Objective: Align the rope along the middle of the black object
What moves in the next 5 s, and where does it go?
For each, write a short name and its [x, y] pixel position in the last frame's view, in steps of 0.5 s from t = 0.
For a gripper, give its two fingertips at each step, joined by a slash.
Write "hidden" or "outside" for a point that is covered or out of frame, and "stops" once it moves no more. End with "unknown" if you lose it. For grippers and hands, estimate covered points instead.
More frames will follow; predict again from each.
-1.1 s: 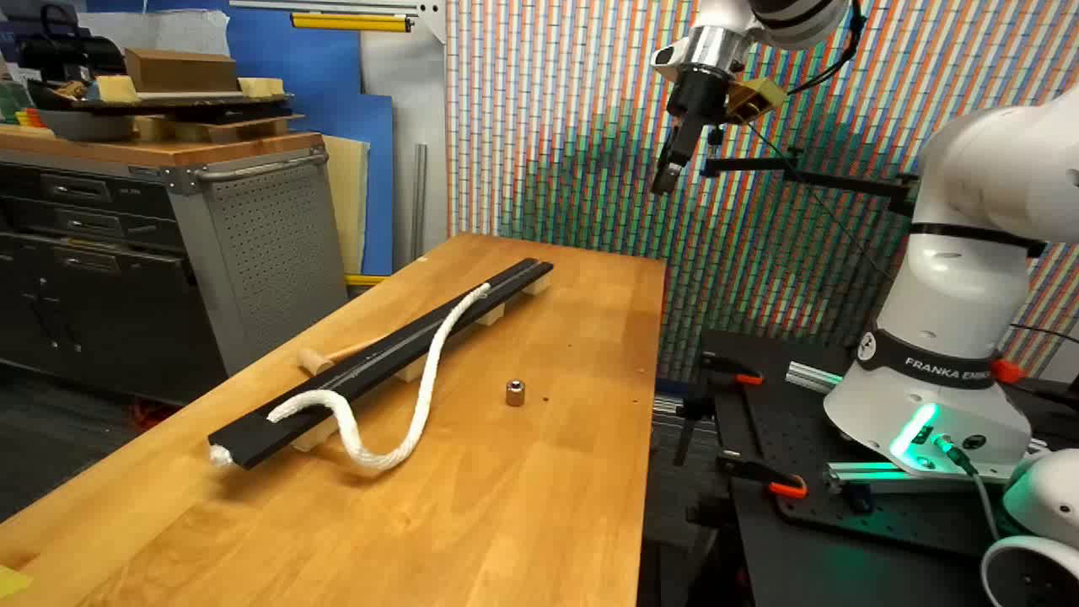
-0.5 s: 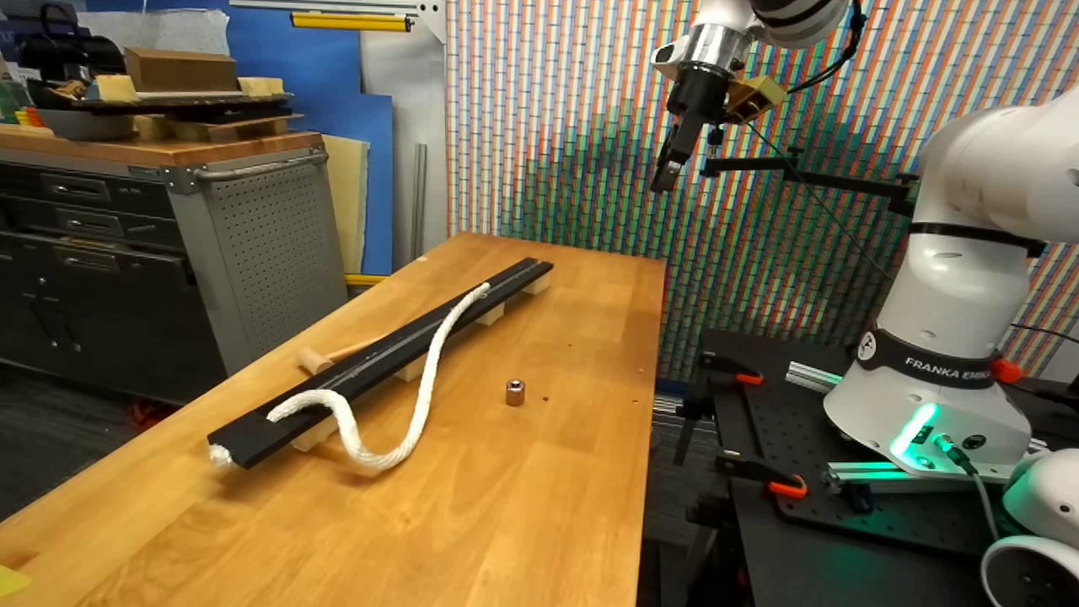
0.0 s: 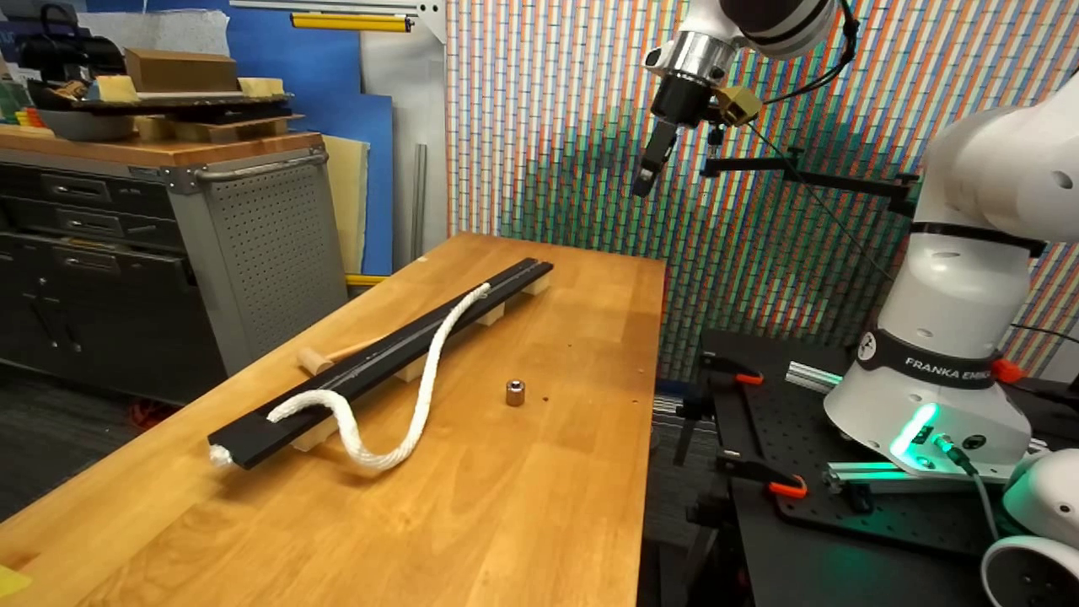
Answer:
white rope: [386, 396] [386, 396] [386, 396] [386, 396] [386, 396] [386, 396] [386, 396] [386, 396] [391, 386] [396, 373] [400, 360]
gripper: [642, 193]/[638, 196] [617, 213]/[598, 221] [572, 221]/[540, 232] [537, 231]/[498, 241] [512, 248]/[468, 259] [506, 262]/[460, 272] [500, 280]/[453, 288] [488, 292]/[457, 297] [474, 293]/[469, 293] [493, 277]/[488, 278] [525, 261]/[520, 261]

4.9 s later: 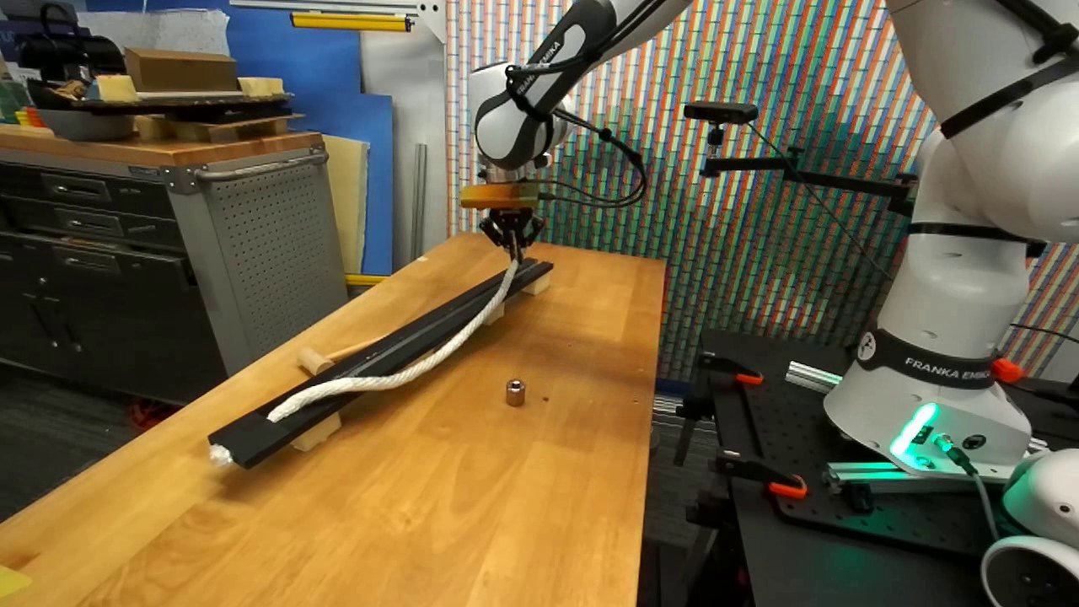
white rope: [401, 363] [389, 346] stops
gripper: [520, 262]/[516, 262] [540, 259]/[535, 259] [536, 258]/[532, 258] [538, 266]/[534, 266] [538, 265]/[534, 265] [547, 263]/[531, 263] [558, 257]/[524, 257] [556, 253]/[521, 253] [534, 234]/[496, 232] [499, 212]/[457, 212] [484, 207]/[440, 207]

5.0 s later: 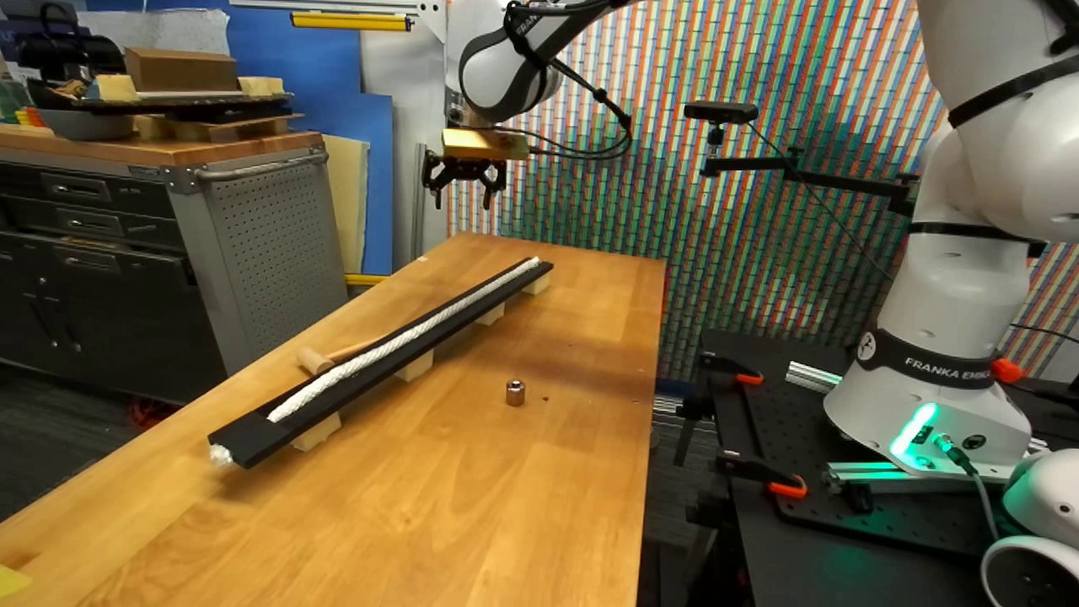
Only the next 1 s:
gripper: [484, 207]/[440, 207] [496, 213]/[455, 217] [517, 221]/[482, 232]

